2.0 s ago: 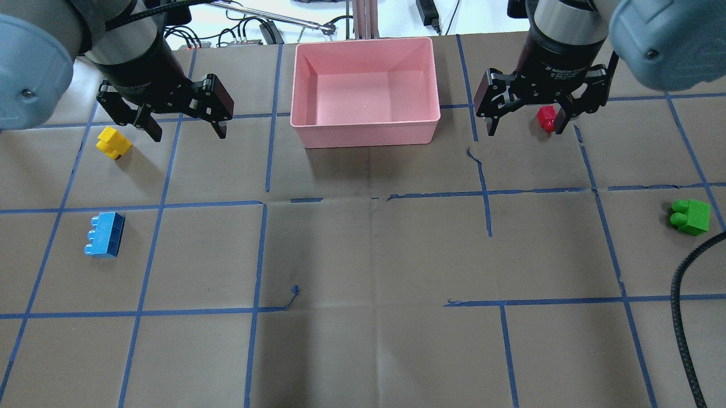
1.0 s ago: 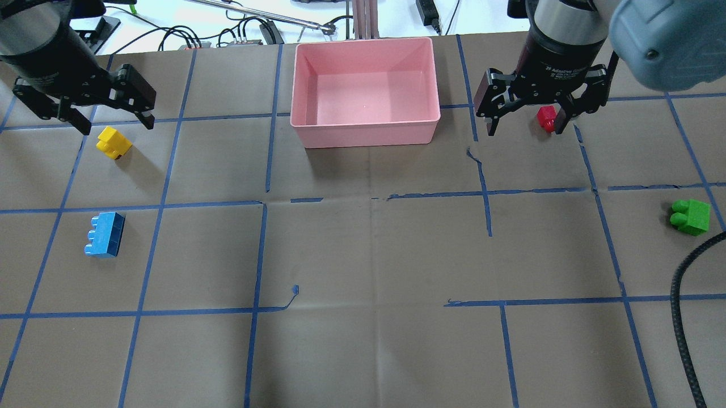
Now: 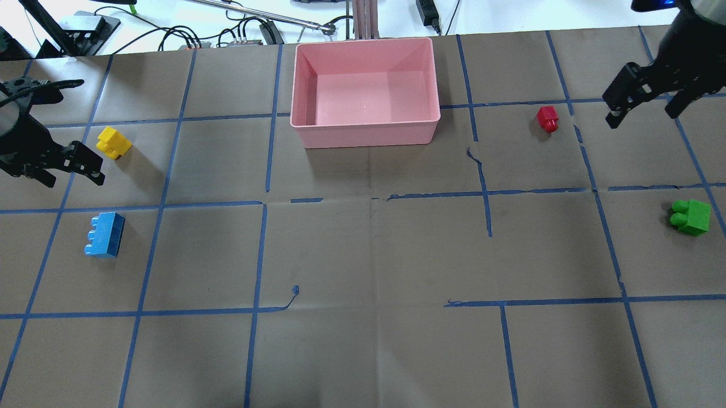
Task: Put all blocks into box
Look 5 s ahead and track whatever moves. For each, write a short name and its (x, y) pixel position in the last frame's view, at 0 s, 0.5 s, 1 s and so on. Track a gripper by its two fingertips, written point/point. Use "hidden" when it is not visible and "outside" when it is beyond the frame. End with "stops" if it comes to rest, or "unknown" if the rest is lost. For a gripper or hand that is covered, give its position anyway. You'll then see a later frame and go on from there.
blue block: (105, 235) (105, 235) (105, 235) (105, 235) (106, 235) (110, 231) (119, 213) (147, 173) (208, 124) (286, 90) (323, 92)
green block: (690, 216) (690, 216) (690, 216) (690, 216) (690, 216) (690, 216) (690, 216) (690, 216) (689, 215) (687, 195) (669, 145)
robot's left gripper: (55, 183)/(101, 181) (77, 221)/(117, 216) (78, 239)/(114, 233) (83, 240)/(118, 233) (88, 241)/(121, 234) (102, 237)/(115, 235) (121, 219)/(124, 218) (140, 187)/(143, 186) (206, 124)/(209, 123) (287, 86)/(290, 85) (315, 81)/(328, 77)
robot's right gripper: (610, 125)/(666, 116) (674, 148)/(713, 126) (698, 170)/(718, 135) (695, 196)/(710, 161) (673, 207)/(686, 176) (676, 218)/(687, 187) (678, 231)/(686, 200) (686, 237)/(692, 204) (690, 234)/(693, 210) (687, 219)/(694, 196) (667, 160)/(681, 138)

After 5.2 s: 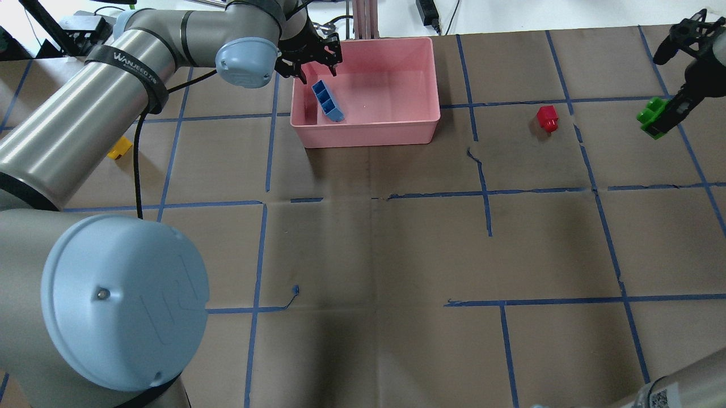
green block: (656, 117) (585, 81) (505, 54) (417, 70) (394, 109) (390, 109) (386, 106) stops
yellow block: (113, 143) (113, 143) (113, 143) (113, 143) (113, 143) (117, 137) (122, 131) (147, 117) (235, 86) (306, 92) (354, 107)
robot's left gripper: (305, 79)/(330, 73) (225, 72)/(265, 70) (135, 90)/(173, 95) (84, 116)/(118, 128) (94, 129)/(125, 140) (104, 138)/(131, 148) (112, 138)/(123, 141) (138, 114)/(152, 114) (232, 84)/(247, 81) (309, 85)/(323, 83) (299, 81)/(336, 79)
robot's right gripper: (650, 132)/(667, 112) (584, 86)/(610, 69) (485, 64)/(513, 52) (400, 76)/(429, 70) (383, 96)/(416, 91) (386, 83)/(425, 78) (446, 61)/(488, 57) (526, 79)/(566, 76) (537, 110)/(575, 109) (537, 124)/(572, 122) (543, 127)/(566, 125)

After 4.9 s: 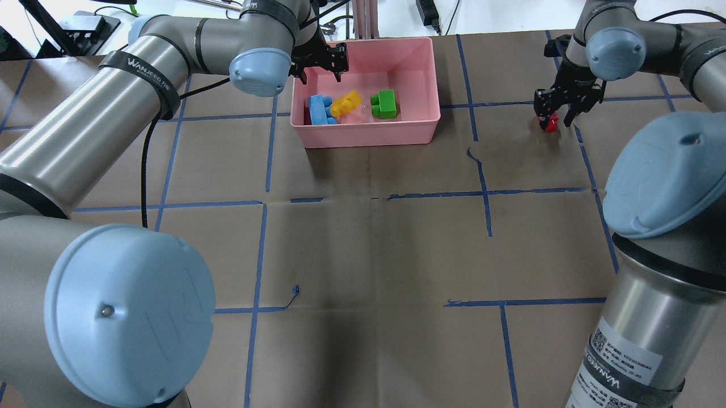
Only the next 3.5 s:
red block: (548, 118) (555, 108) (532, 76) (479, 52) (411, 74) (397, 109) (407, 118) (411, 121)
robot's left gripper: (306, 81)/(335, 79) (268, 89)/(311, 88) (221, 96)/(271, 94) (183, 109)/(237, 105) (184, 109)/(238, 104) (181, 113)/(236, 108) (176, 113)/(232, 109) (173, 114)/(230, 110)
robot's right gripper: (540, 127)/(570, 124) (549, 119)/(562, 118) (544, 82)/(558, 80) (465, 56)/(480, 54) (400, 80)/(418, 80) (387, 85)/(427, 85) (417, 77)/(460, 76) (466, 83)/(516, 81)

